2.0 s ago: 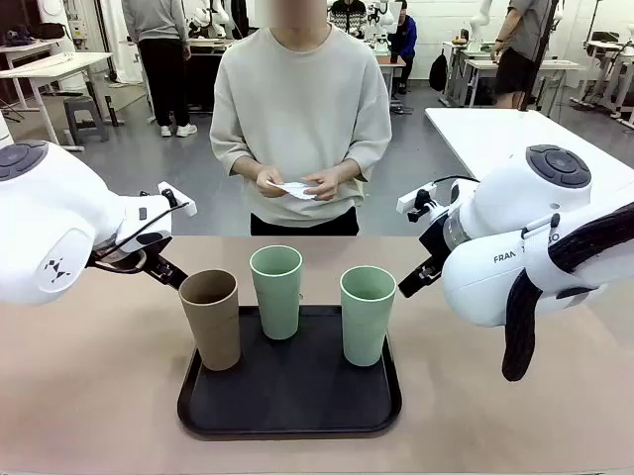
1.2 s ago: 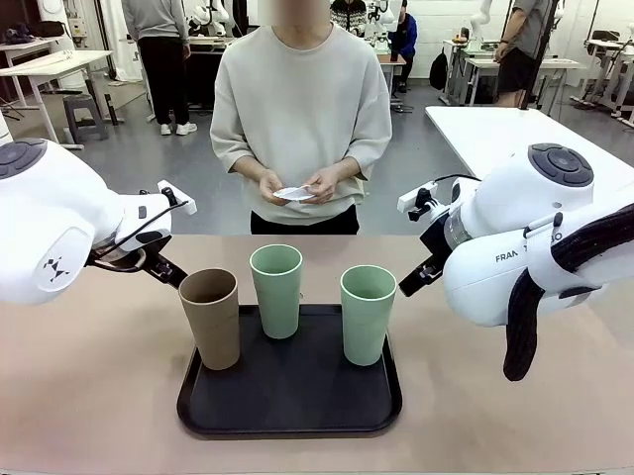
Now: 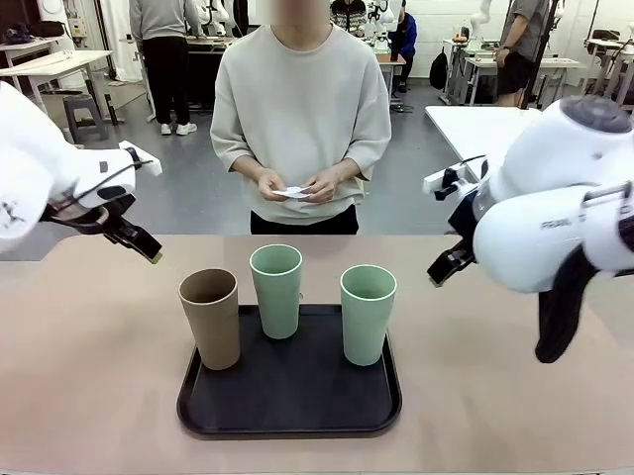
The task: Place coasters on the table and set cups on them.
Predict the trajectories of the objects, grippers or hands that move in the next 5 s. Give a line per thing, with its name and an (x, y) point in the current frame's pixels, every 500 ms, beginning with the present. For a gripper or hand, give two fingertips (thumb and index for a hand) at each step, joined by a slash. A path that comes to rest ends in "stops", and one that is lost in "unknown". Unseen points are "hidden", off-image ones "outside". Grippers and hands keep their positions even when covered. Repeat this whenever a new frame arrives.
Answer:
white paper coaster: (295, 193) (295, 192) (295, 192) (295, 192) (295, 192) (295, 192) (296, 191) (296, 192) (306, 193) (296, 265) (297, 269)
hand on the right: (301, 186)/(302, 192) (303, 185)/(302, 191) (303, 184)/(302, 190) (303, 184)/(302, 190) (303, 184)/(302, 190) (303, 184)/(302, 190) (301, 184)/(302, 190) (300, 184)/(302, 190) (311, 189)/(312, 197) (302, 257)/(302, 267) (306, 255)/(320, 263)
robot's left gripper: (155, 261)/(120, 241) (113, 305)/(79, 281) (101, 308)/(64, 283) (98, 252)/(64, 259) (26, 165)/(24, 220) outside outside outside stops
robot's right gripper: (472, 262)/(436, 283) (524, 296)/(479, 328) (534, 301)/(487, 336) (548, 289)/(500, 287) outside/(625, 202) outside outside stops

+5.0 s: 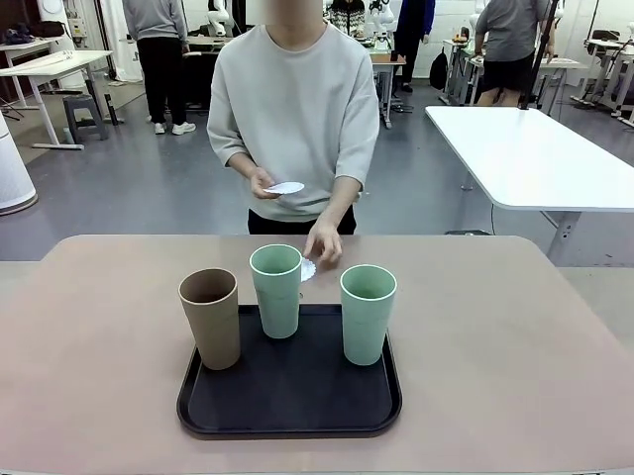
stack of white paper coasters: (284, 188) (285, 197) (281, 197) (277, 198) (286, 195) (293, 194) stops
hand on the left: (274, 185)/(280, 195) (275, 195)/(281, 203) (271, 195)/(277, 203) (267, 196)/(272, 204) (278, 193)/(282, 202) (286, 192)/(290, 201) stops
hand on the right: (306, 255)/(320, 263) (302, 189)/(299, 202) (294, 192)/(292, 202) (286, 195)/(285, 203) (295, 194)/(296, 200) (303, 193)/(303, 199) stops
robot's left gripper: outside outside outside (66, 244)/(44, 244) (97, 304)/(93, 273) (87, 303)/(89, 274) (82, 299)/(96, 271) (78, 274)/(113, 244) (97, 285)/(120, 252) (106, 290)/(123, 253) (104, 292)/(123, 255)

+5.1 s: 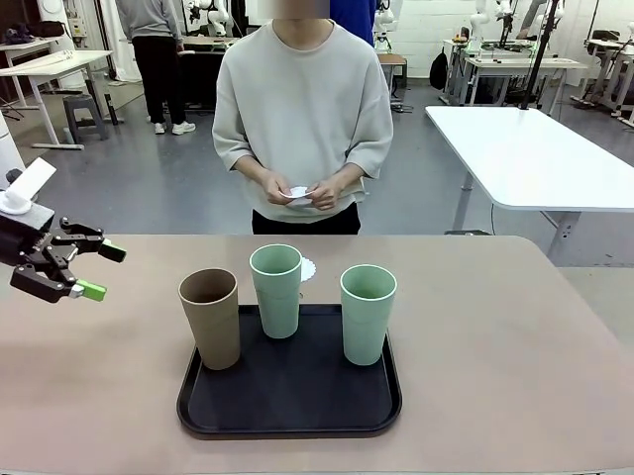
robot's left gripper: (105, 297)/(125, 260) (108, 321)/(132, 282) (134, 324)/(154, 286) (155, 339)/(176, 303) (173, 339)/(193, 303) (172, 341)/(192, 305) (178, 332)/(200, 296) (181, 335)/(203, 300) (187, 336)/(209, 301) (194, 338)/(216, 304) (204, 346)/(227, 311)

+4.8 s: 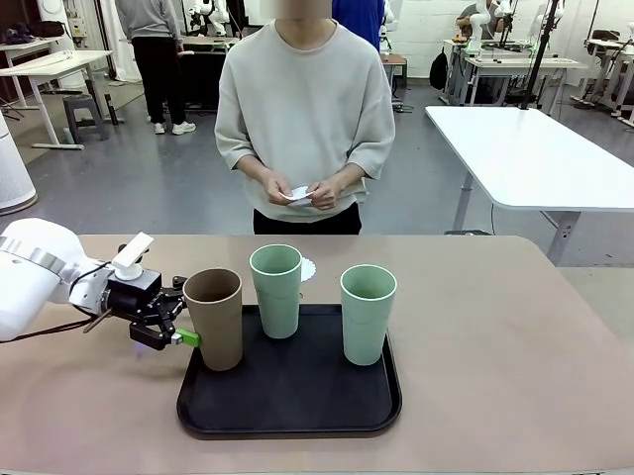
brown cup: (215, 318) (217, 320) (217, 320) (218, 321) (216, 319) (214, 293) (267, 229) (313, 211) (312, 211) (291, 169) (269, 127)
robot's left gripper: (200, 342)/(223, 308) (206, 349)/(229, 314) (212, 358)/(235, 323) (223, 363)/(243, 335) (234, 354)/(241, 343) (224, 339)/(244, 308) (283, 277)/(297, 243) (325, 260)/(333, 228) (324, 260)/(332, 228) (324, 260)/(332, 228) (289, 173)/(297, 153)

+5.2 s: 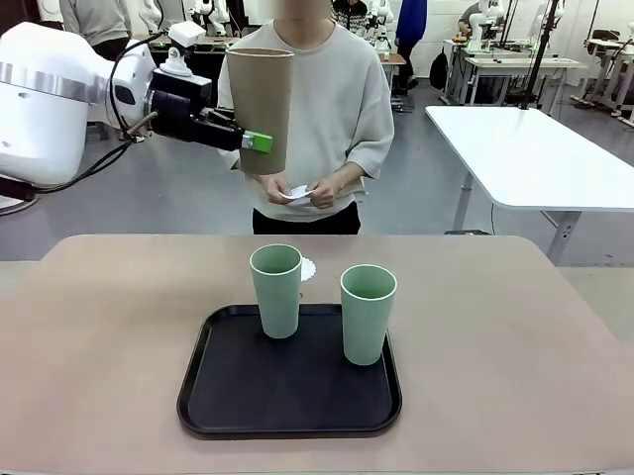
brown cup: (261, 111) (265, 146) (267, 151) (270, 161) (277, 173) (288, 199) (287, 199) (286, 204) (285, 210) (291, 221) (295, 229)
robot's left gripper: (276, 149)/(283, 136) (278, 173)/(283, 166) (279, 181)/(285, 172) (278, 198)/(285, 189) (287, 202)/(295, 190) (294, 229)/(304, 215) (295, 229)/(305, 214) (295, 229)/(305, 214) (294, 241)/(304, 222) (297, 250)/(306, 232) (304, 259)/(312, 241)

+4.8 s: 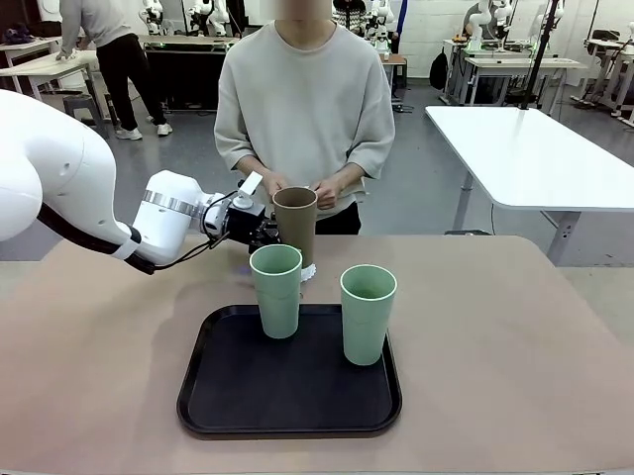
robot's left gripper: (303, 256)/(312, 238) (303, 259)/(312, 241) (301, 260)/(309, 243) (299, 263)/(306, 246) (300, 265)/(306, 248) (300, 264)/(307, 247) (299, 265)/(307, 247) (297, 267)/(306, 248) (294, 266)/(304, 247) (293, 267)/(302, 250) (288, 269)/(298, 252)

